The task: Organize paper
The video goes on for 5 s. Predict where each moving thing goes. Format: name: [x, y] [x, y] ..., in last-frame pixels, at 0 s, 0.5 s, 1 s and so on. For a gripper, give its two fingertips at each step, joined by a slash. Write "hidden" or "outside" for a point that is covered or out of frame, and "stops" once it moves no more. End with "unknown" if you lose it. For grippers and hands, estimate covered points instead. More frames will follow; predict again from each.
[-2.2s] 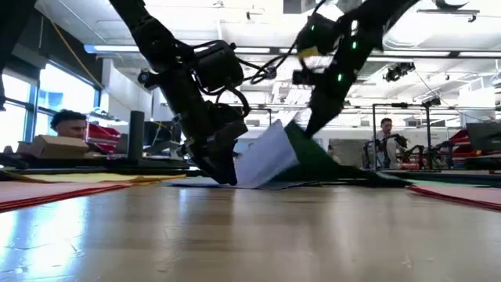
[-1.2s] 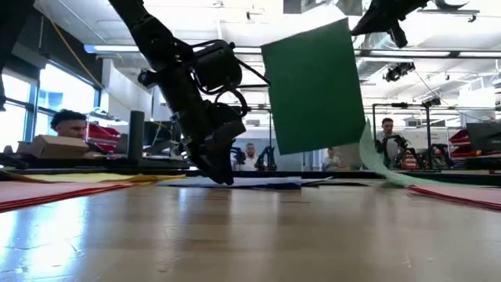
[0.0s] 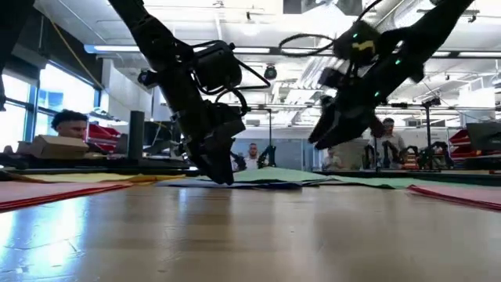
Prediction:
green paper sheet: [268, 175] [268, 176] [269, 176] [271, 176] [276, 159] [299, 118] [366, 110] [455, 160] [460, 183] [460, 183] [455, 182]
right gripper: [309, 141]/[317, 149] [271, 160]/[277, 174] [251, 171]/[256, 184] [243, 176]/[248, 183] [264, 142]/[268, 146] [327, 61]/[330, 65] [377, 56]/[381, 59] [404, 124]/[408, 127] [395, 120]/[400, 121] [410, 157]/[416, 158] [419, 178]/[425, 179]

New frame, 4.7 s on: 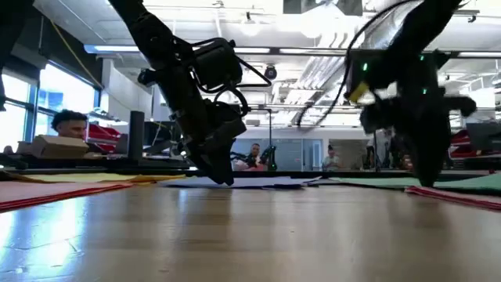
green paper sheet: [460, 183] [453, 181] [443, 181] [435, 183] [428, 182] stops
left gripper: [222, 184]/[231, 185] [220, 184]/[230, 185] [220, 184]/[230, 185] [221, 184]/[231, 185] [225, 182]/[235, 182] [238, 169]/[249, 172] [224, 171]/[236, 173] [203, 177]/[215, 178] [194, 181]/[206, 182] stops
right gripper: [423, 186]/[430, 187] [417, 172]/[422, 174] [407, 170]/[412, 172] [407, 171]/[413, 172] [412, 180]/[418, 181] [367, 163]/[372, 164] [335, 163]/[341, 169] [308, 171]/[316, 181] [304, 175]/[308, 185] [307, 180]/[311, 185] [310, 180]/[314, 185]

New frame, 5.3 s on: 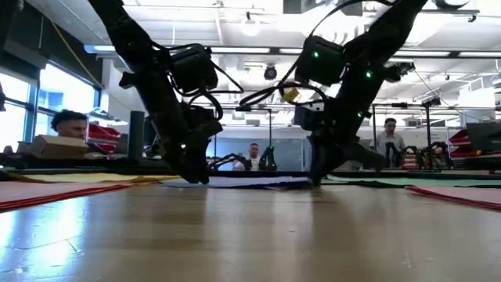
lavender paper sheet: [237, 182] [239, 182] [239, 182] [239, 182] [239, 182] [225, 183] [225, 183] [225, 183] [225, 183] [225, 183] [227, 176]
left gripper: [195, 183]/[206, 184] [200, 168]/[211, 168] [201, 168]/[212, 168] [202, 168]/[213, 168] [202, 168]/[213, 168] [202, 168]/[213, 168] [203, 168]/[214, 168] [203, 168]/[214, 168] [208, 174]/[221, 173] [211, 178]/[222, 176] [230, 166]/[240, 163]
right gripper: [312, 181]/[315, 186] [313, 139]/[318, 141] [326, 172]/[335, 179] [308, 172]/[316, 186] [312, 176]/[317, 182] [302, 159]/[305, 162] [308, 160]/[312, 162] [315, 175]/[330, 187] [305, 175]/[318, 187] [311, 182]/[317, 187] [316, 164]/[321, 166]

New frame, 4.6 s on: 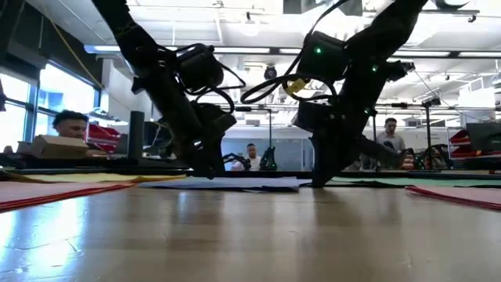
green paper sheet: hidden hidden [287, 166] [289, 164] [292, 168] [294, 180] [296, 188] [296, 188] [297, 187] [300, 181] [304, 175]
lavender paper sheet: [225, 183] [228, 174] [230, 165] [230, 163] [230, 167] [234, 178] [236, 184] [236, 184] [237, 183] [241, 180] [244, 176]
left gripper: [211, 179]/[222, 176] [235, 163]/[244, 160] [258, 147]/[266, 143] [286, 126]/[292, 122] [305, 119]/[310, 116] [310, 136]/[314, 132] [301, 146]/[306, 141] [271, 146]/[279, 142] [248, 149]/[256, 145] [247, 162]/[255, 159] [246, 175]/[253, 173]
right gripper: [313, 184]/[318, 187] [317, 159]/[322, 161] [321, 134]/[326, 135] [314, 124]/[320, 125] [309, 115]/[314, 116] [311, 101]/[316, 104] [323, 97]/[330, 100] [350, 108]/[366, 110] [370, 118]/[391, 121] [361, 128]/[380, 139] [351, 138]/[369, 156]

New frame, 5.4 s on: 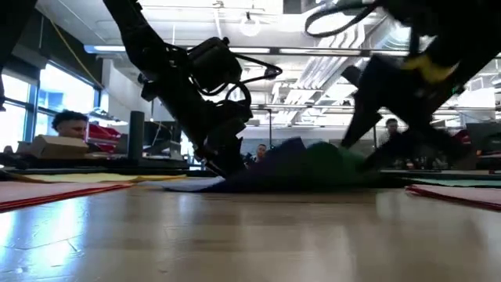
green paper sheet: [307, 171] [313, 187] [313, 186] [316, 189] [315, 183] [317, 178] [319, 182] [319, 181] [318, 179] [317, 169] [337, 105]
lavender paper sheet: [247, 173] [244, 185] [243, 184] [244, 185] [246, 181] [250, 176] [241, 183] [240, 182] [242, 178] [239, 170] [252, 151]
left gripper: [245, 186]/[251, 184] [247, 187]/[252, 184] [247, 187]/[252, 184] [248, 187]/[253, 184] [250, 187]/[254, 184] [250, 187]/[254, 184] [250, 187]/[255, 184] [246, 185]/[252, 182] [241, 182]/[247, 179] [234, 171]/[241, 168] [223, 162]/[233, 160]
right gripper: [344, 146]/[360, 170] [365, 165]/[395, 182] [345, 159]/[368, 181] [340, 158]/[361, 177] [347, 169]/[365, 188] [321, 160]/[331, 177] [324, 173]/[332, 185] [332, 174]/[339, 183] [340, 172]/[346, 179] [347, 151]/[353, 155] [362, 59]/[368, 61]

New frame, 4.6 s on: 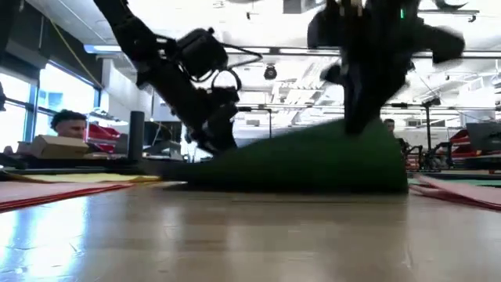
green paper sheet: [316, 160] [342, 92] [361, 86] [351, 146] [384, 172] [384, 169] [385, 167] [394, 175] [403, 183] stops
lavender paper sheet: [235, 165] [256, 147] [251, 183] stops
left gripper: [231, 163]/[240, 160] [221, 162]/[232, 161] [218, 168]/[235, 163] [229, 164]/[237, 158] stops
right gripper: [348, 132]/[354, 135] [366, 41]/[371, 43] [390, 45]/[395, 47] [367, 113]/[372, 116] [412, 178]/[418, 180] [394, 168]/[402, 169] [372, 154]/[384, 156] [354, 148]/[376, 155] [367, 168]/[388, 172] [380, 167]/[400, 172] [397, 167]/[421, 174]

